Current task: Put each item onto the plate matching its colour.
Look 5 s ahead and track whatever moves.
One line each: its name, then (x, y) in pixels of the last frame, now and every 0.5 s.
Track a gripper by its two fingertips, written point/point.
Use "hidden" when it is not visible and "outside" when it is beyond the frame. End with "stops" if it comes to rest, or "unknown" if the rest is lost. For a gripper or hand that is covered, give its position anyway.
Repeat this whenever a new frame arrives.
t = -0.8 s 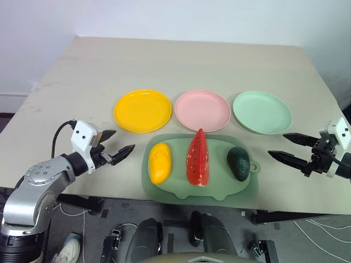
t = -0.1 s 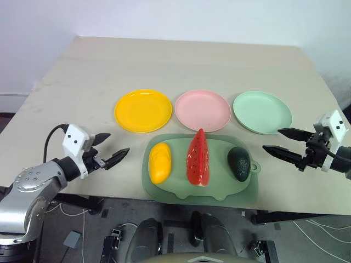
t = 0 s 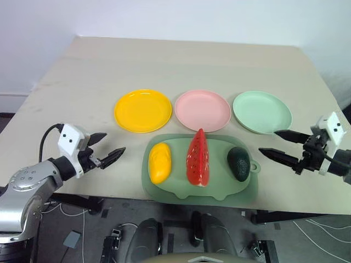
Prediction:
dark green avocado: (239, 163) (239, 163) (239, 163) (243, 161) (251, 144) (259, 125) (263, 117) stops
red watermelon slice: (198, 159) (198, 159) (198, 159) (198, 159) (197, 159) (196, 159) (199, 159) (206, 159) (213, 160) (214, 121) (212, 97)
left gripper: (126, 147)/(107, 134) (132, 144)/(114, 131) (136, 144)/(118, 131) (136, 145)/(118, 132) (136, 145)/(117, 132) (136, 145)/(117, 132) (137, 144)/(118, 131) (139, 145)/(121, 132) (142, 146)/(123, 133) (141, 145)/(124, 132) (145, 149)/(128, 133)
right gripper: (258, 148)/(274, 132) (243, 152)/(262, 137) (233, 165)/(253, 153) (231, 164)/(246, 150) (237, 138)/(253, 123) (244, 108)/(264, 92) (226, 113)/(242, 96) (215, 137)/(228, 118) (204, 160)/(213, 140) (204, 126)/(212, 106) (203, 98)/(213, 77)

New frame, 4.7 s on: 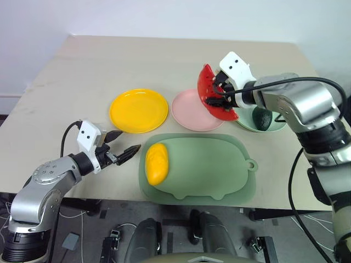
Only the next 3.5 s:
red watermelon slice: (214, 95) (210, 98) (205, 101) (207, 101) stops
yellow mango: (157, 163) (156, 164) (155, 164) (158, 165) (162, 162) (158, 148) (151, 127) (143, 107)
left gripper: (141, 145)/(123, 131) (147, 151)/(130, 134) (153, 158)/(137, 137) (166, 163)/(149, 143) (169, 172)/(154, 151) (161, 160)/(149, 141) (155, 139)/(142, 121) (148, 117)/(135, 101)
right gripper: (205, 100)/(213, 81) (201, 96)/(212, 75) (198, 92)/(211, 68) (199, 118)/(209, 92) (207, 153)/(212, 126) (209, 164)/(214, 137) (212, 159)/(219, 133) (214, 154)/(223, 129)

